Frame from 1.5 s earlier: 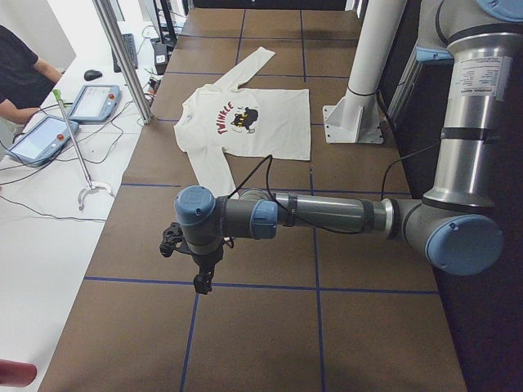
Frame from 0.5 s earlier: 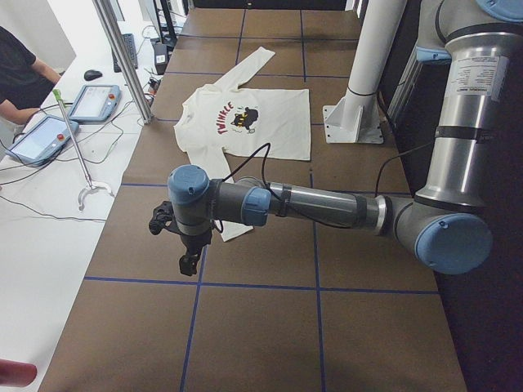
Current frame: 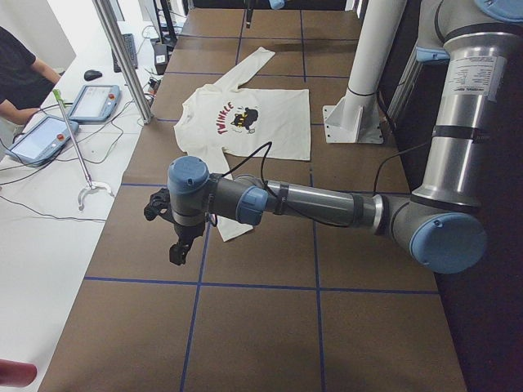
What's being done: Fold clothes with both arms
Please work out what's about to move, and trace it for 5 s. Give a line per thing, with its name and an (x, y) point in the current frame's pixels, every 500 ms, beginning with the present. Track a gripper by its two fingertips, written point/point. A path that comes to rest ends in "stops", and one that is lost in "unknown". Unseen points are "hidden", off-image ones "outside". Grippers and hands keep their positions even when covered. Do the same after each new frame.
robot's right gripper: (250, 31)/(251, 25) (258, 43)/(258, 36) (262, 49)/(262, 42) (266, 53)/(266, 46) (266, 54)/(266, 47) (266, 52)/(266, 51) (263, 51)/(263, 51) (247, 52)/(247, 52) (221, 61)/(221, 61) (236, 95)/(236, 95) (241, 109)/(241, 109)

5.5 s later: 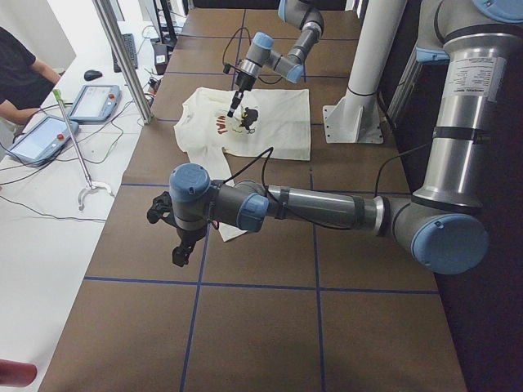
robot's left gripper: (185, 262)/(202, 236) (186, 263)/(202, 238) (185, 263)/(202, 238) (184, 261)/(201, 236) (189, 241)/(199, 217) (213, 224)/(214, 202) (232, 231)/(230, 211) (235, 243)/(232, 223) (236, 245)/(233, 226) (237, 241)/(235, 229) (235, 235)/(234, 229)
robot's right gripper: (228, 117)/(228, 117) (228, 117)/(228, 117) (229, 117)/(229, 117) (229, 125)/(230, 123) (225, 114)/(231, 108) (224, 80)/(229, 70) (230, 62)/(233, 52) stops

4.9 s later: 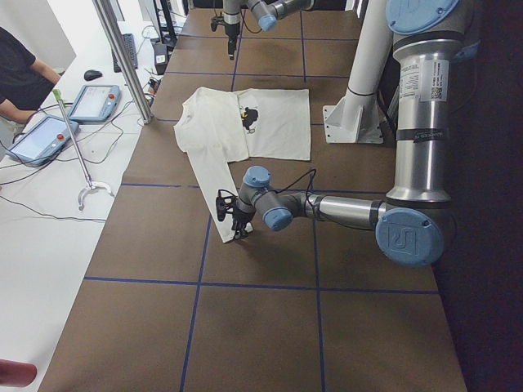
robot's left gripper: (235, 237)/(234, 229) (231, 221)/(231, 220) (214, 179)/(214, 178) (210, 119)/(210, 119) (231, 66)/(231, 66) (239, 59)/(239, 59) (250, 74)/(249, 70) (252, 78)/(250, 63) (242, 95)/(243, 80) (244, 114)/(248, 99) (248, 124)/(254, 109)
robot's right gripper: (232, 60)/(234, 51) (231, 57)/(234, 48) (235, 53)/(238, 45) (240, 46)/(242, 38) (241, 44)/(244, 36) (241, 44)/(244, 36) (241, 44)/(244, 36) (241, 44)/(244, 37) (254, 54)/(257, 47) (272, 72)/(276, 64) (294, 85)/(298, 78)

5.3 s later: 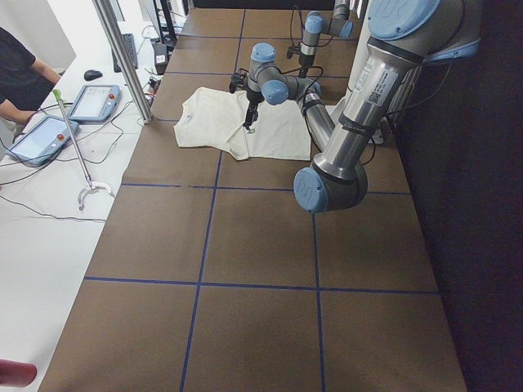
robot's left gripper: (249, 125)/(255, 110) (249, 125)/(254, 111) (249, 125)/(255, 110) (249, 125)/(255, 110) (249, 125)/(255, 110) (267, 140)/(268, 124) (295, 153)/(293, 138) (305, 160)/(302, 147) (306, 162)/(302, 150) (306, 163)/(303, 153) (307, 161)/(306, 158)

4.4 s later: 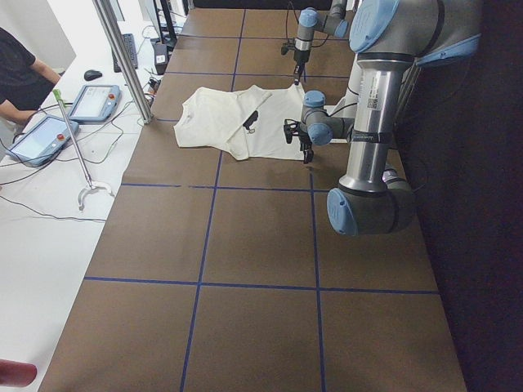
cream long-sleeve printed shirt: (244, 122) (244, 122) (244, 122) (246, 121) (259, 118) (270, 116) (266, 118) (260, 118) (254, 118) (248, 118) (246, 118)
robot's left gripper: (306, 163)/(303, 152) (307, 162)/(305, 157) (307, 157)/(307, 157) (313, 142)/(313, 142) (326, 128)/(326, 128) (339, 123)/(339, 123) (318, 119)/(318, 118) (283, 120)/(283, 120) (270, 120)/(270, 120) (238, 125)/(238, 125) (220, 142)/(220, 142)
robot's right gripper: (296, 85)/(296, 85) (296, 85)/(296, 84) (295, 84)/(295, 84) (299, 78)/(299, 78) (321, 69)/(321, 68) (331, 66)/(331, 65) (305, 65)/(305, 65) (278, 70)/(278, 70) (261, 63)/(261, 63) (240, 63)/(240, 63) (230, 68)/(230, 68)

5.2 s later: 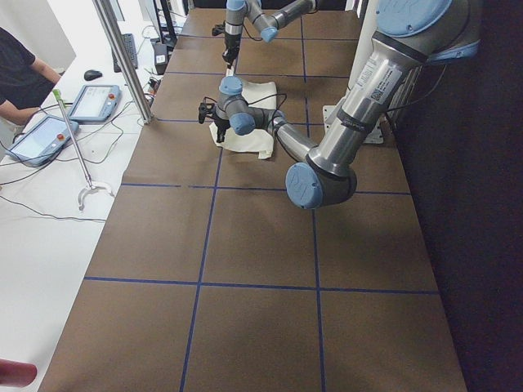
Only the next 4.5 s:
cream long-sleeve printed shirt: (245, 118) (245, 118) (245, 119) (245, 119) (244, 120) (244, 121) (244, 121) (245, 120) (250, 117) (255, 114)
robot's left gripper: (219, 142)/(219, 142) (220, 135)/(220, 135) (220, 136)/(221, 133) (220, 141)/(222, 125) (226, 139)/(227, 123) (229, 130)/(231, 113) (231, 124)/(233, 106) (232, 122)/(234, 104) (232, 121)/(234, 104) (238, 118)/(240, 100)
robot's right gripper: (229, 69)/(229, 69) (230, 71)/(230, 71) (230, 73)/(233, 72) (234, 75)/(241, 70) (255, 80)/(260, 74) (269, 86)/(274, 79) (270, 89)/(276, 82) (271, 88)/(273, 85) (276, 82)/(276, 82) (306, 75)/(306, 74)

